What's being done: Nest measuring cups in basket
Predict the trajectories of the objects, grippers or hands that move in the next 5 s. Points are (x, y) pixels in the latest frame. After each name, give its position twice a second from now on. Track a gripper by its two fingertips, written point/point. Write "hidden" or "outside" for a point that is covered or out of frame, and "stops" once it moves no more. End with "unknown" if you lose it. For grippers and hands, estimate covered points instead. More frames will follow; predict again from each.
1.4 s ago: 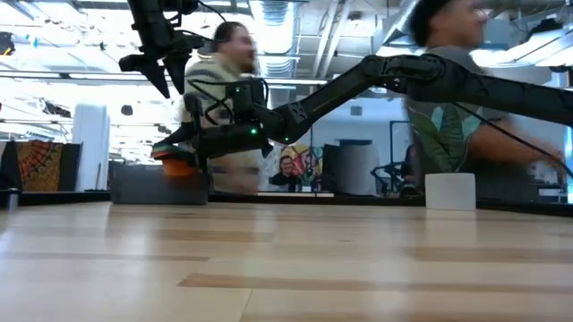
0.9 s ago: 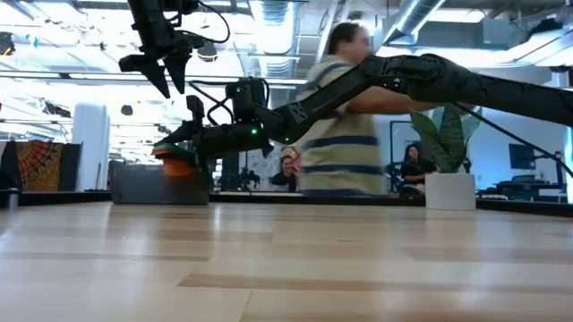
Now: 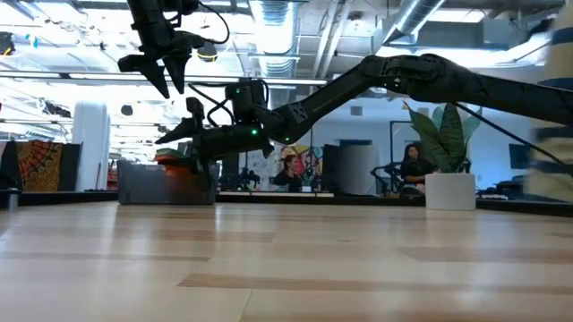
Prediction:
nested colorful measuring cups: (178, 165) (176, 163) (172, 162) (160, 163) (151, 164) (156, 165) (163, 167) stops
robot's left gripper: (171, 98)/(183, 94) (171, 98)/(183, 94) (171, 98)/(183, 94) (171, 98)/(183, 94) (171, 98)/(183, 94) (173, 93)/(184, 89) (167, 77)/(178, 72) (175, 62)/(186, 56) (169, 17)/(177, 4) outside (170, 1)/(170, 1)
robot's right gripper: (160, 137)/(162, 158) (156, 135)/(158, 156) (154, 135)/(155, 153) (148, 135)/(149, 153) (145, 138)/(147, 155) (144, 144)/(147, 162) (142, 142)/(147, 160) (160, 118)/(170, 140) (207, 34)/(213, 50) outside outside

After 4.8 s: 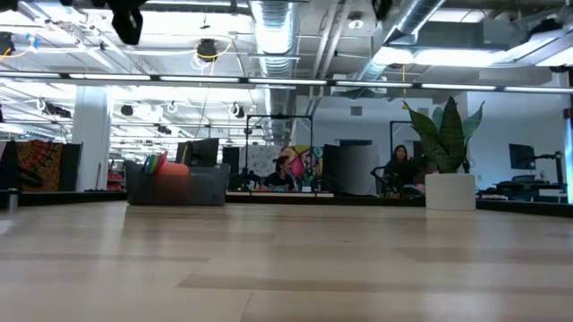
robot's left gripper: outside outside (152, 38)/(152, 38) (143, 52)/(143, 52) (141, 60)/(141, 60) (137, 78)/(137, 78) stops
robot's right gripper: outside outside (427, 10)/(427, 10) (454, 26)/(454, 26) (450, 57)/(449, 58) (450, 61)/(448, 62) (449, 82)/(447, 83) stops

